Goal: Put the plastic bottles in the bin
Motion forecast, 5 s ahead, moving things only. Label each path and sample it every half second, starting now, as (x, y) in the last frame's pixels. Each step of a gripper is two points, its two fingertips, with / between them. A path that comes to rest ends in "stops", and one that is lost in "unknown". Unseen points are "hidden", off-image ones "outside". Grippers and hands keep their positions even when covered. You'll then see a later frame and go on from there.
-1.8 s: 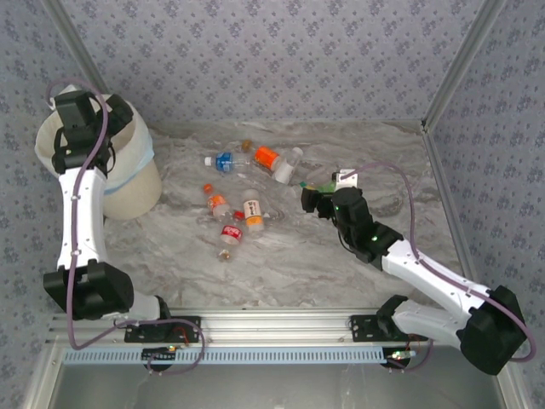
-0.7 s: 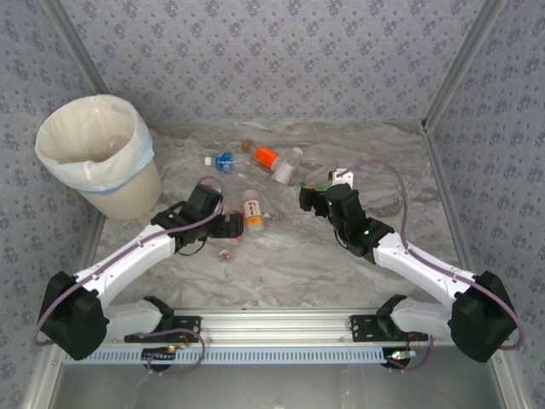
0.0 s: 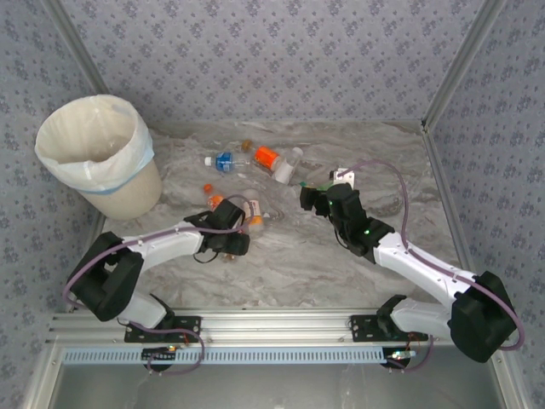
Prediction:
red-label cola bottle: (233, 236) (224, 207) (200, 167) (123, 130) (64, 135) hidden hidden (103, 156) stops
tea bottle with white and orange label: (253, 212) (262, 211) (268, 210) stops
robot's left gripper: (224, 241)/(242, 244) (220, 229)/(237, 231) (194, 173)/(214, 172) (114, 135)/(135, 127) (62, 134)/(81, 122) (60, 148)/(87, 125) (135, 136)/(166, 121) (155, 161)/(184, 146) (150, 162)/(179, 146) (151, 162)/(179, 146) (187, 159)/(213, 148)
robot's right gripper: (308, 188)/(339, 190) (309, 186)/(339, 188) (310, 180)/(341, 183) (314, 176)/(345, 181) (319, 179)/(350, 184) (319, 181)/(350, 186) (320, 188)/(351, 191) (316, 191)/(343, 200) (314, 188)/(339, 200) (320, 194)/(335, 202) (328, 192)/(344, 197)

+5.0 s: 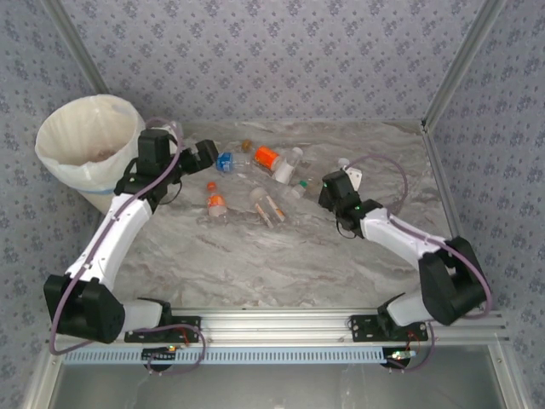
green-label bottle: (336, 182) (310, 182) (283, 182) (262, 180) (239, 171) (201, 148) (125, 115) hidden hidden (111, 147) (111, 147)
robot's left gripper: (186, 159)/(212, 148) (229, 160)/(249, 156) (251, 157)/(268, 155) (257, 155)/(264, 154) (250, 154)/(258, 152) (182, 125)/(192, 122) (95, 82)/(109, 77) (65, 106)/(85, 95) (85, 117)/(117, 98) (119, 113)/(146, 95) (199, 119)/(222, 112)
robot's right gripper: (328, 192)/(344, 197) (311, 190)/(327, 188) (273, 193)/(286, 186) (259, 195)/(270, 187) (257, 195)/(279, 179) (295, 181)/(324, 186) (289, 177)/(314, 185) (296, 184)/(317, 192) (301, 188)/(317, 194) (304, 189)/(315, 192) (308, 189)/(319, 191)

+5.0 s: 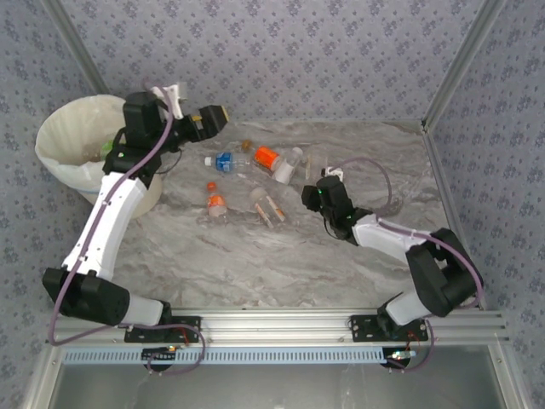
clear bottle with green cap: (316, 169) (295, 170) (282, 171) (277, 171) (274, 171) (245, 161) (196, 137) (127, 114) hidden hidden (92, 153)
robot's left gripper: (200, 120)/(224, 112) (258, 156)/(279, 151) (270, 165)/(290, 159) (275, 167)/(287, 163) (273, 167)/(284, 163) (249, 159)/(261, 155) (187, 127)/(203, 123) (92, 105)/(115, 98) (39, 120)/(61, 112) (34, 113)/(73, 100) (107, 111)/(144, 100)
robot's right gripper: (308, 189)/(319, 191) (291, 195)/(301, 193) (276, 194)/(286, 190) (270, 194)/(282, 189) (274, 199)/(297, 185) (333, 190)/(364, 196) (352, 193)/(380, 207) stops

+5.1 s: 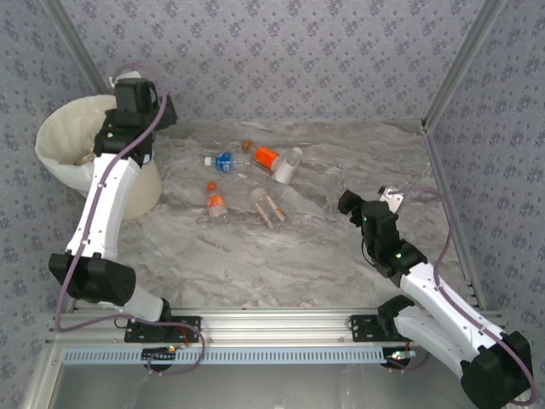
small orange-capped soda bottle: (216, 204) (216, 204) (216, 204) (216, 201) (215, 192) (214, 183) (186, 149) (127, 103) (98, 118) (120, 141) (123, 141)
robot's left gripper: (124, 115)/(160, 104) (172, 165)/(202, 154) (202, 201)/(228, 191) (206, 211)/(229, 203) (209, 207)/(226, 203) (209, 192)/(223, 188) (189, 148)/(204, 145) (110, 100)/(129, 93) (83, 117)/(100, 108) (96, 124)/(122, 106) (118, 119)/(140, 99)
robot's right gripper: (351, 193)/(378, 207) (341, 191)/(369, 201) (336, 194)/(364, 202) (336, 194)/(364, 203) (330, 194)/(358, 201) (293, 199)/(320, 192) (281, 194)/(308, 185) (281, 193)/(309, 184) (281, 193)/(308, 184) (281, 197)/(308, 188) (273, 214)/(298, 203)

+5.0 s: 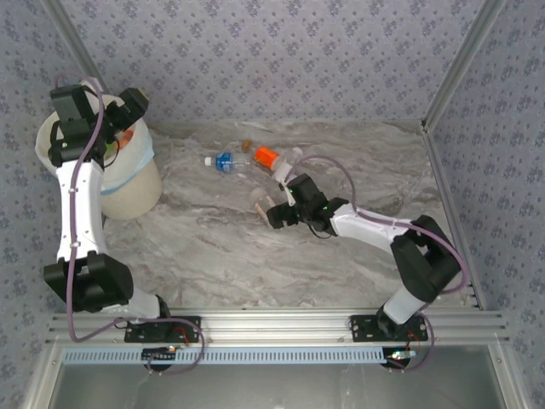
tea bottle with white and orange label: (268, 210) (268, 210) (268, 209) (267, 202) (252, 188) (243, 185) (241, 183) (238, 182) (221, 170) (186, 137) (132, 114)
robot's left gripper: (118, 119)/(140, 99) (172, 139)/(189, 120) (201, 157)/(220, 141) (206, 162)/(226, 148) (222, 176)/(243, 164) (229, 176)/(246, 166) (233, 170)/(244, 163) (232, 170)/(244, 164) (213, 152)/(227, 148) (176, 112)/(194, 109) (101, 94)/(122, 86)
robot's right gripper: (273, 214)/(298, 204) (266, 222)/(288, 212) (268, 224)/(284, 217) (268, 218)/(283, 211) (252, 207)/(266, 201) (240, 205)/(253, 199) (237, 203)/(251, 196) (243, 198)/(265, 186) (270, 185)/(299, 179) (285, 179)/(315, 179) (288, 178)/(318, 179)

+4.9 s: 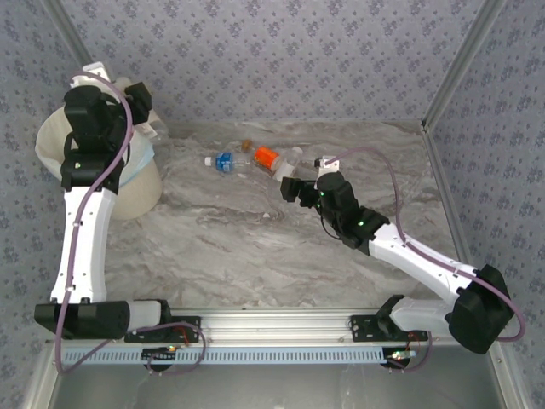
tea bottle with white and orange label: (141, 113) (98, 118) (106, 134) (104, 141) hidden (104, 141) stops
white-label bottle: (287, 167) (287, 167) (287, 167) (287, 167) (287, 167) (287, 167) (286, 166) (293, 163) (273, 161) (255, 162) (250, 163)
robot's left gripper: (116, 93)/(137, 86) (72, 102)/(92, 91) (84, 123)/(105, 106) (88, 126)/(113, 102) (118, 113)/(144, 93) (144, 141)/(169, 123) (145, 146)/(170, 128) (187, 144)/(211, 133) (231, 159)/(252, 150) (247, 163)/(268, 156) (250, 162)/(265, 157)
robot's right gripper: (288, 178)/(318, 179) (289, 178)/(319, 179) (289, 179)/(319, 180) (293, 182)/(323, 184) (290, 187)/(319, 191) (270, 176)/(297, 182) (277, 182)/(291, 185) (289, 184)/(303, 186) (270, 185)/(282, 183) (254, 191)/(264, 186) (250, 194)/(267, 185)

